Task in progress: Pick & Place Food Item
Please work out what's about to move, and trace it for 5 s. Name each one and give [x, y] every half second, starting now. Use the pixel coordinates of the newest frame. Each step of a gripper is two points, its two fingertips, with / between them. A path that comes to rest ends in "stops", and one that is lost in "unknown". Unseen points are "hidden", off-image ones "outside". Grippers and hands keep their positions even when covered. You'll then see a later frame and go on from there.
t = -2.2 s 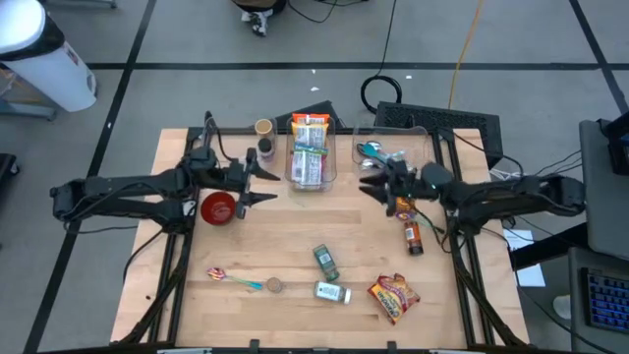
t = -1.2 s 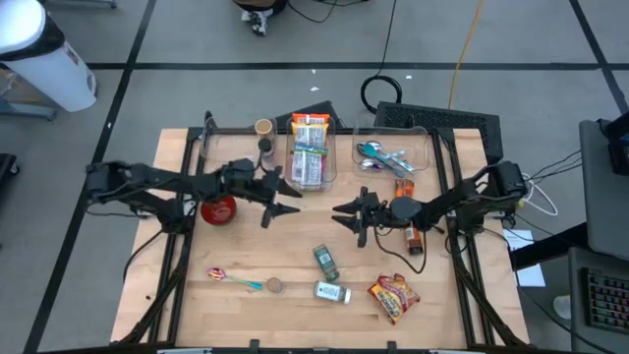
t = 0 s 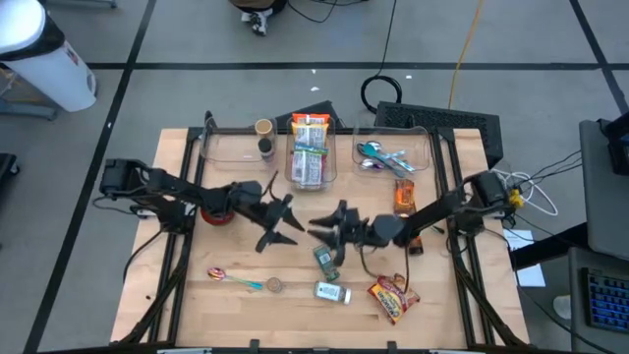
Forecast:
robot's left gripper: [305, 231]/[298, 244] [296, 224]/[290, 240] [287, 203]/[285, 221] [291, 194]/[288, 212] [291, 205]/[286, 222] [292, 204]/[287, 220] [287, 220]/[282, 235] [270, 258]/[265, 275] [278, 277]/[275, 293] stops
robot's right gripper: [309, 229]/[310, 221] [298, 253]/[298, 244] [301, 235]/[303, 225] [313, 240]/[318, 224] [314, 239]/[320, 223] [310, 221]/[318, 206] [315, 237]/[318, 219] [316, 247]/[320, 229] [317, 265]/[320, 246] stops

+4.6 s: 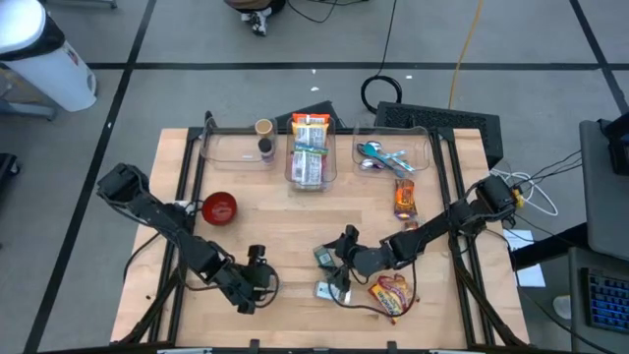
small brown spice jar: [274, 285] hidden hidden [272, 263] [265, 231] [254, 185] [248, 167] [242, 148] hidden hidden hidden
robot's left gripper: [276, 276]/[273, 292] [278, 279]/[275, 294] [279, 275]/[277, 290] [280, 273]/[278, 286] [267, 226]/[267, 239] [254, 175]/[259, 186] [238, 148]/[246, 156] [227, 130]/[237, 135] [238, 130]/[248, 133] [242, 133]/[252, 135] [242, 134]/[252, 137]

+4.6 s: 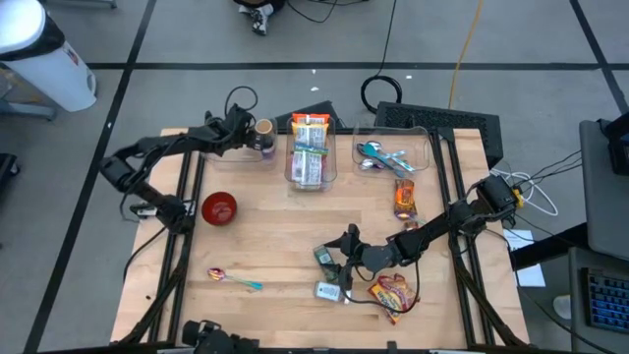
robot's left gripper: [242, 134]/[252, 136] [241, 135]/[251, 137] [232, 134]/[242, 136] [221, 131]/[231, 132] [225, 133]/[235, 134] [230, 134]/[240, 135] [235, 135]/[245, 135] [237, 137]/[247, 138] [237, 136]/[249, 137] [237, 134]/[250, 135] [241, 123]/[253, 127]

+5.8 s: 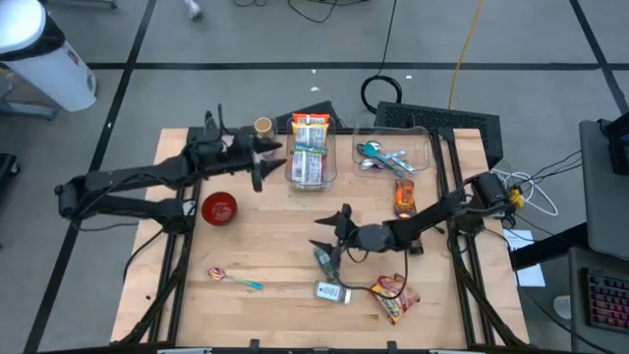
robot's left gripper: [283, 145]/[287, 160] [304, 182]/[302, 199] [320, 211]/[311, 228] [323, 219]/[313, 236] [326, 201]/[320, 218] [319, 199]/[312, 215] [291, 195]/[285, 214] [292, 193]/[289, 212] [261, 214]/[257, 232] [261, 243]/[259, 260] [284, 246]/[279, 263]
robot's right gripper: [310, 239]/[315, 222] [310, 230]/[318, 215] [319, 227]/[332, 211] [331, 239]/[340, 222] [327, 235]/[334, 218] [340, 221]/[347, 204] [379, 222]/[387, 208] [400, 216]/[408, 202] [383, 216]/[389, 201] [355, 229]/[359, 213] [332, 247]/[336, 231]

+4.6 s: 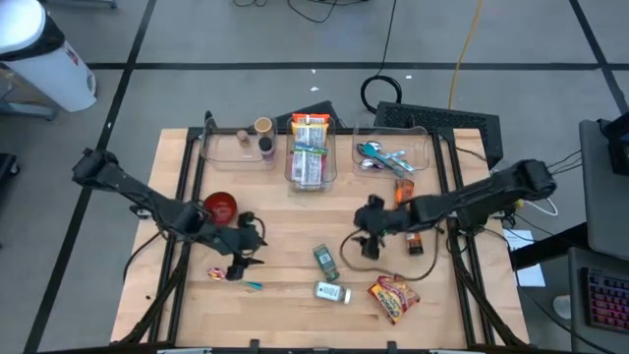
green spice bottle: [326, 263] [326, 263] [326, 263] [330, 260] [333, 258] [335, 255] [328, 245] [322, 237] stops
robot's left gripper: [267, 245]/[264, 262] [286, 247]/[279, 265] [295, 245]/[287, 261] [298, 242]/[289, 257] [298, 241]/[290, 256] [298, 241]/[290, 256] [301, 240]/[295, 256] [311, 222]/[307, 239] [316, 226]/[311, 248] [317, 227]/[314, 243] [317, 226]/[314, 241]
robot's right gripper: [352, 237]/[355, 221] [329, 249]/[334, 233] [317, 258]/[325, 245] [313, 263]/[322, 251] [326, 260]/[335, 247] [336, 259]/[344, 246] [333, 249]/[338, 238] [314, 241]/[317, 229] stops

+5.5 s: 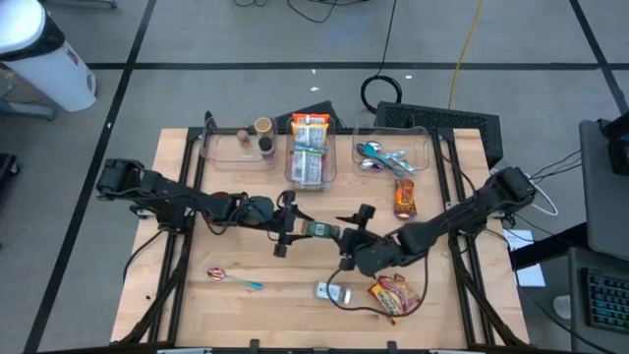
green spice bottle: [321, 230] [306, 208] [312, 218] [320, 216] [328, 214] [331, 213] [333, 210] [333, 207] [331, 205] [327, 204] [323, 205]
robot's left gripper: [315, 222]/[313, 236] [295, 200]/[294, 217] [301, 207]/[298, 225] [314, 202]/[310, 219] [321, 203]/[317, 220] [322, 205]/[319, 221] [320, 207]/[317, 224] [321, 210]/[318, 226] [315, 198]/[314, 216] [310, 200]/[307, 218] [316, 200]/[313, 217]
robot's right gripper: [331, 232]/[336, 217] [342, 229]/[349, 214] [327, 226]/[328, 209] [323, 225]/[324, 203] [324, 225]/[326, 207] [324, 222]/[326, 206] [324, 219]/[326, 204] [325, 218]/[327, 203] [323, 212]/[326, 198] [322, 208]/[325, 195] [316, 214]/[319, 200]

